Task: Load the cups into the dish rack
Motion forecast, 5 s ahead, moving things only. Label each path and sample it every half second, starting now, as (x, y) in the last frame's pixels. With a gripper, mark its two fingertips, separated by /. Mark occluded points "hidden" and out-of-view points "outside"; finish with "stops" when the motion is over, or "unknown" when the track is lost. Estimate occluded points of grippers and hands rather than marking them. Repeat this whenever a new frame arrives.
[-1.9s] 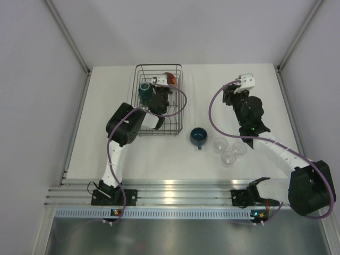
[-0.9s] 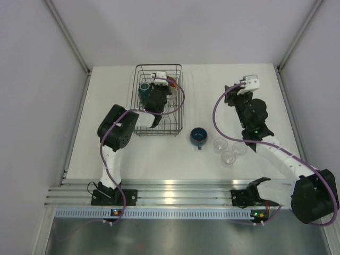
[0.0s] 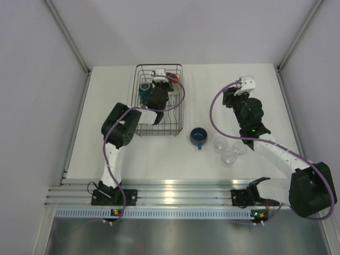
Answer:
red floral mug: (171, 83) (171, 86) (171, 88) (171, 91) (170, 87) (169, 88) (166, 91) (174, 93) (177, 93) (179, 92) (181, 91)
robot's left gripper: (167, 76)/(170, 76) (167, 77)/(170, 77) (167, 78)/(170, 78) (167, 82)/(170, 82) (166, 78)/(169, 78) (163, 79)/(166, 79) (158, 79)/(159, 79) (166, 80)/(167, 80) (171, 77)/(171, 77) (175, 77)/(175, 77) (174, 77)/(174, 76)
robot's right gripper: (224, 88)/(233, 87) (224, 89)/(232, 88) (225, 88)/(233, 86) (219, 91)/(227, 89) (206, 91)/(213, 88) (196, 90)/(201, 87) (193, 80)/(195, 77) (188, 73)/(187, 70) (184, 73)/(183, 71) (179, 78)/(178, 76) (176, 79)/(175, 78)

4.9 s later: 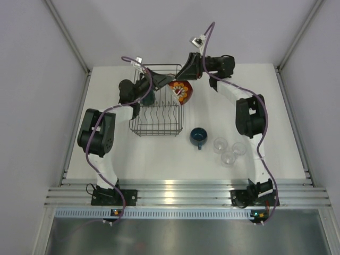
red floral mug: (181, 91) (182, 93) (182, 92) (182, 92) (181, 93) (181, 94) (180, 95) (180, 96) (178, 94) (176, 92) (171, 84)
robot's left gripper: (174, 77)/(174, 76) (175, 79)/(175, 78) (175, 78)/(175, 78) (175, 77)/(175, 77) (175, 78)/(175, 78) (175, 80)/(175, 79) (174, 80)/(174, 80) (174, 82)/(174, 82) (171, 81)/(171, 81) (168, 79)/(169, 79) (163, 73)/(165, 73)
robot's right gripper: (176, 80)/(175, 78) (180, 76)/(178, 74) (178, 76)/(177, 75) (176, 78)/(175, 77) (176, 79)/(175, 79) (176, 80)/(175, 80) (175, 81)/(174, 81) (175, 82)/(174, 83) (173, 80)/(173, 80) (182, 72)/(183, 71) (188, 77)/(190, 75)

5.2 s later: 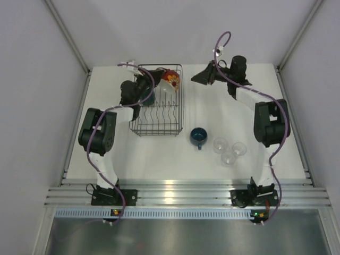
red floral mug: (169, 81) (170, 83) (171, 84) (171, 82) (169, 82) (169, 84) (169, 86) (168, 89) (167, 93) stops
wire dish rack: (157, 100) (158, 100) (158, 100) (158, 100) (158, 101) (159, 102) (159, 105) (159, 108) (158, 111) (158, 112) (158, 114)
teal green mug: (147, 95) (146, 94) (146, 94) (147, 94) (147, 94) (147, 95) (147, 98) (147, 101) (147, 104) (146, 105) (146, 107)
robot's left gripper: (161, 70)/(163, 70) (163, 65)/(165, 65) (169, 75)/(171, 75) (169, 71)/(172, 71) (169, 75)/(171, 76) (169, 78)/(172, 78) (169, 81)/(172, 81) (169, 85)/(172, 86) (169, 89)/(172, 89) (169, 89)/(172, 90) (162, 92)/(176, 95)
robot's right gripper: (191, 79)/(193, 78) (193, 86)/(195, 85) (201, 88)/(202, 87) (203, 89)/(203, 90) (204, 90)/(204, 91) (205, 87)/(204, 88) (205, 88)/(205, 89) (206, 87)/(206, 88) (206, 89)/(206, 90) stops

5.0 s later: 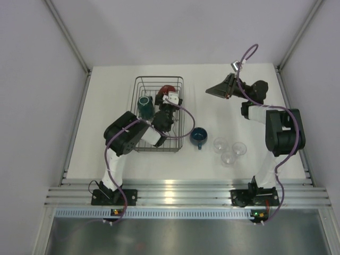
robot's left gripper: (163, 92)/(176, 94) (160, 94)/(176, 97) (155, 88)/(172, 91) (160, 64)/(180, 68) (166, 34)/(184, 43) (164, 88)/(177, 95) (161, 89)/(174, 96) (154, 81)/(168, 87) (156, 88)/(170, 93) (160, 95)/(171, 98) (164, 97)/(165, 97)
robot's right gripper: (206, 90)/(206, 91) (206, 91)/(205, 91) (205, 91)/(205, 91) (205, 92)/(205, 92) (205, 94)/(204, 95) (207, 95)/(206, 94) (206, 96)/(206, 95) stops

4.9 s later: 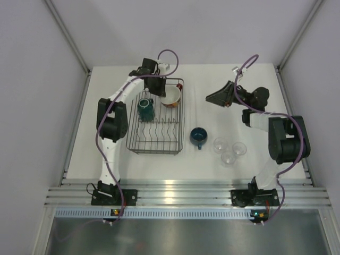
red floral mug: (171, 96) (172, 92) (170, 91) (173, 103) (177, 101) (182, 103) (183, 104) (182, 105) (181, 105) (181, 104) (178, 99)
robot's left gripper: (164, 97)/(165, 97) (165, 94)/(166, 95) (159, 84)/(161, 84) (159, 94)/(160, 95) (166, 95)/(167, 95) (171, 95)/(173, 96) (171, 96)/(172, 96) (171, 96)/(172, 97) (170, 96)/(171, 97) (170, 96)/(171, 97) (168, 91)/(169, 92)
robot's right gripper: (206, 99)/(206, 97) (205, 91)/(207, 89) (206, 83)/(211, 81) (188, 80)/(195, 78) (188, 89)/(195, 88) (184, 93)/(189, 92) (185, 94)/(187, 93) (184, 96)/(188, 94) (186, 99)/(190, 98) (186, 99)/(189, 99) (185, 94)/(187, 93)

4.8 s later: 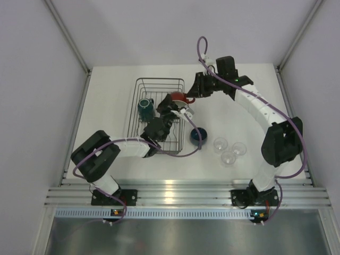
red floral mug: (180, 102) (174, 95) (167, 95) (166, 96) (165, 98) (164, 104) (159, 98) (154, 96) (153, 96) stops
robot's left gripper: (169, 94)/(170, 95) (162, 86)/(165, 88) (152, 86)/(158, 89) (148, 90)/(160, 94) (147, 94)/(160, 98) (145, 89)/(162, 92) (144, 86)/(162, 89) (144, 84)/(162, 87) (140, 85)/(159, 87) (135, 76)/(155, 76) (133, 82)/(153, 81)
robot's right gripper: (186, 97)/(188, 96) (181, 90)/(184, 90) (174, 91)/(176, 91) (171, 86)/(173, 86) (170, 88)/(172, 88) (168, 81)/(170, 81) (169, 76)/(169, 76) (170, 77)/(170, 77) (172, 86)/(172, 86) (169, 83)/(174, 82) (160, 95)/(169, 91)

